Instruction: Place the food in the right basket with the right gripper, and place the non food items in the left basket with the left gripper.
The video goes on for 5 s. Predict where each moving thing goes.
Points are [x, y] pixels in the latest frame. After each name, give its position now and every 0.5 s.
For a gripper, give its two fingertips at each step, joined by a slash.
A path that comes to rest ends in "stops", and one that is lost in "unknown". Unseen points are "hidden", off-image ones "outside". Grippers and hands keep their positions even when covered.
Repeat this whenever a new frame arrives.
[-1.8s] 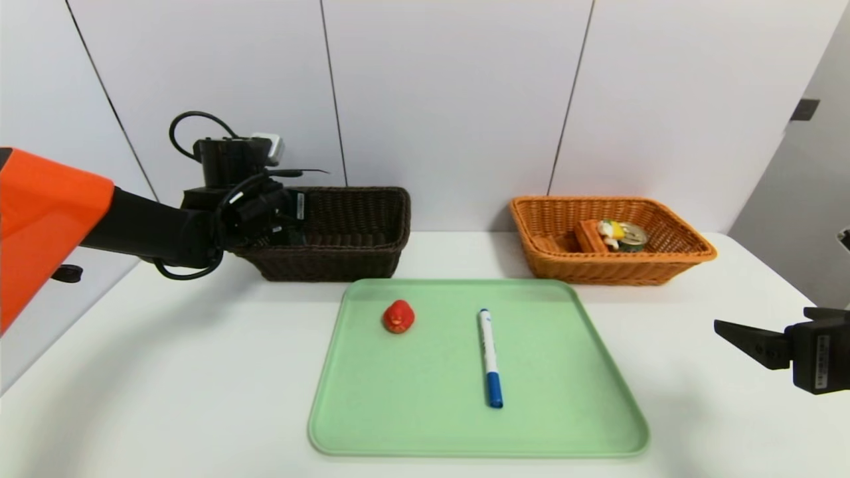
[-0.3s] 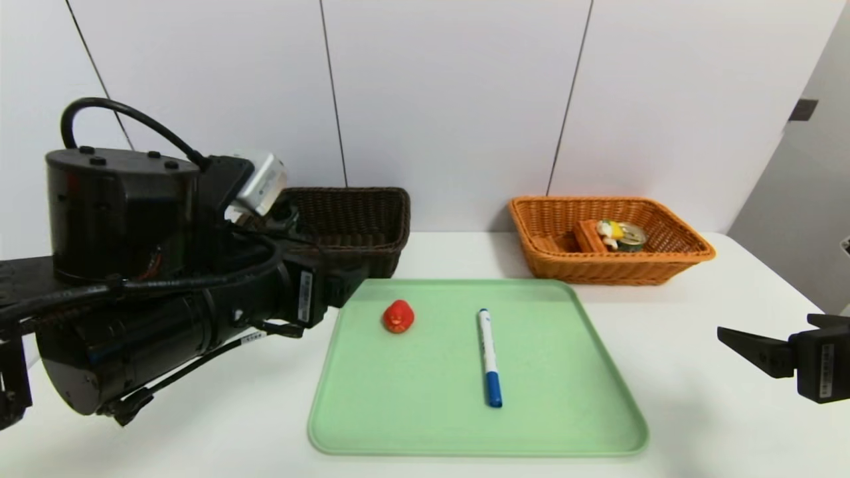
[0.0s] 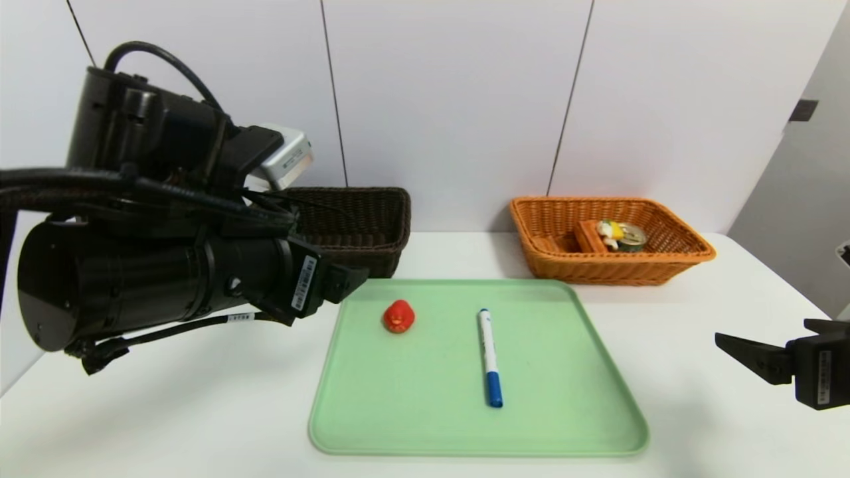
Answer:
small red toy: [398, 316] [398, 316] hidden hidden hidden hidden hidden hidden hidden [320, 108] hidden
robot's left gripper: [289, 241]/[362, 270] [342, 274]/[407, 308] [367, 298]/[427, 330] [372, 299]/[430, 325] [370, 307]/[427, 327] [378, 303]/[433, 320] [389, 310]/[418, 320] [389, 307]/[412, 315] [380, 188]/[404, 191] [300, 141]/[321, 144] [322, 172]/[339, 174]
robot's right gripper: [722, 338]/[806, 325] [721, 347]/[805, 334] [720, 351]/[805, 336] [720, 356]/[805, 342] [720, 362]/[804, 347] [719, 363]/[803, 348] [719, 363]/[802, 348] [719, 363]/[802, 348] [719, 364]/[802, 350] [720, 366]/[803, 352] [719, 374]/[802, 359]

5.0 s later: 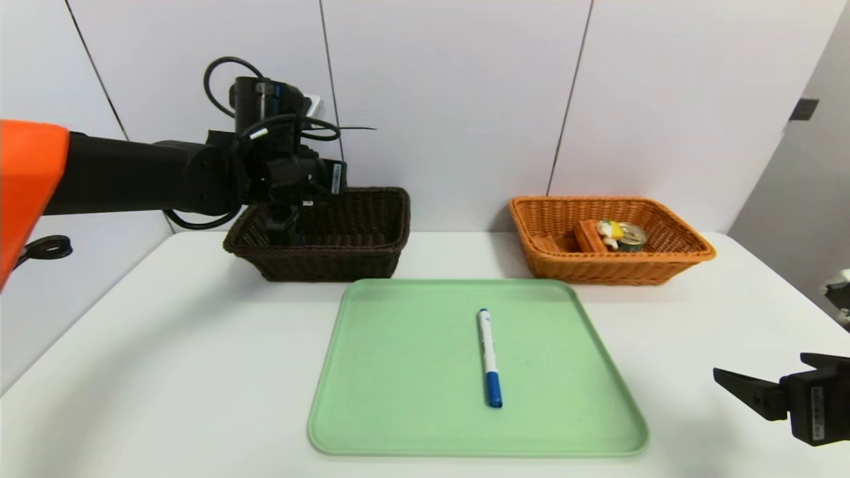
robot's left gripper: [322, 172]/[339, 174] [340, 192]/[356, 194] [344, 207]/[359, 210] [335, 210]/[364, 214] [338, 174]/[383, 174] [370, 219]/[438, 216] [355, 296]/[428, 307] [393, 284]/[473, 289] [427, 318]/[508, 320] [448, 348]/[525, 349] [446, 366]/[519, 369]

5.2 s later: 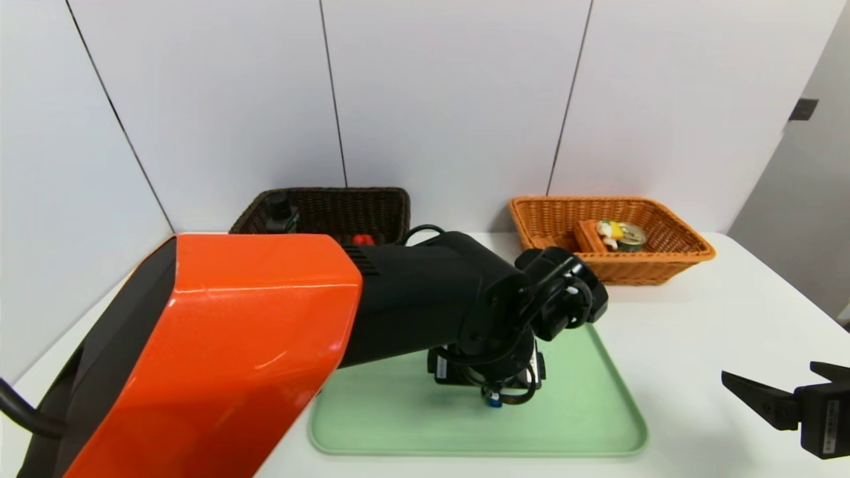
white marker with blue cap: [489, 357] [489, 357] [489, 357] [485, 356] hidden [416, 131] [386, 133] [359, 161] [354, 183] [351, 216] [347, 242]
robot's left gripper: [449, 366]/[520, 369] [447, 364]/[516, 368] [456, 357]/[507, 361] [478, 361]/[484, 362] [466, 326]/[472, 326] [454, 162]/[461, 162] [380, 119]/[386, 121] [360, 158]/[365, 159] [359, 172]/[363, 172] [355, 181]/[360, 182] [338, 180]/[371, 184]

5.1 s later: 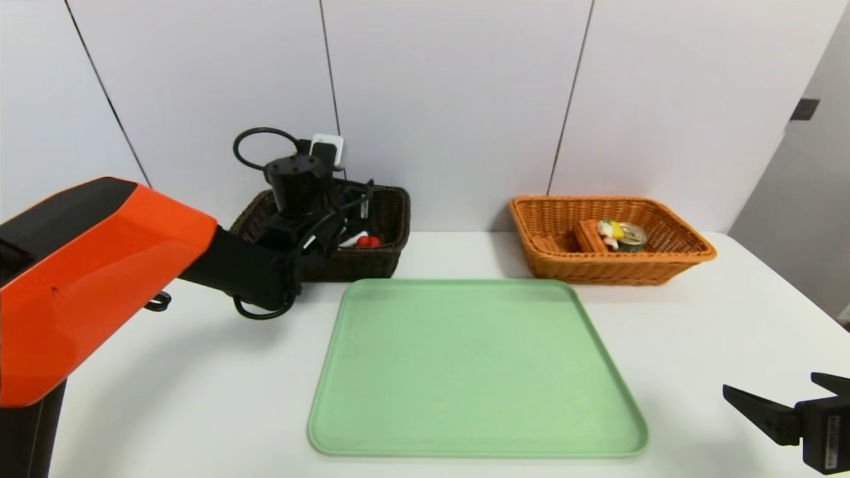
robot's left gripper: [334, 176]/[371, 180] [219, 167]/[276, 170] [28, 272]/[125, 264] outside/[72, 383] outside/[60, 459] outside outside outside outside outside outside
robot's right gripper: [728, 391]/[813, 379] [733, 389]/[819, 377] [760, 387]/[849, 372] [813, 442]/outside outside outside outside outside outside outside outside

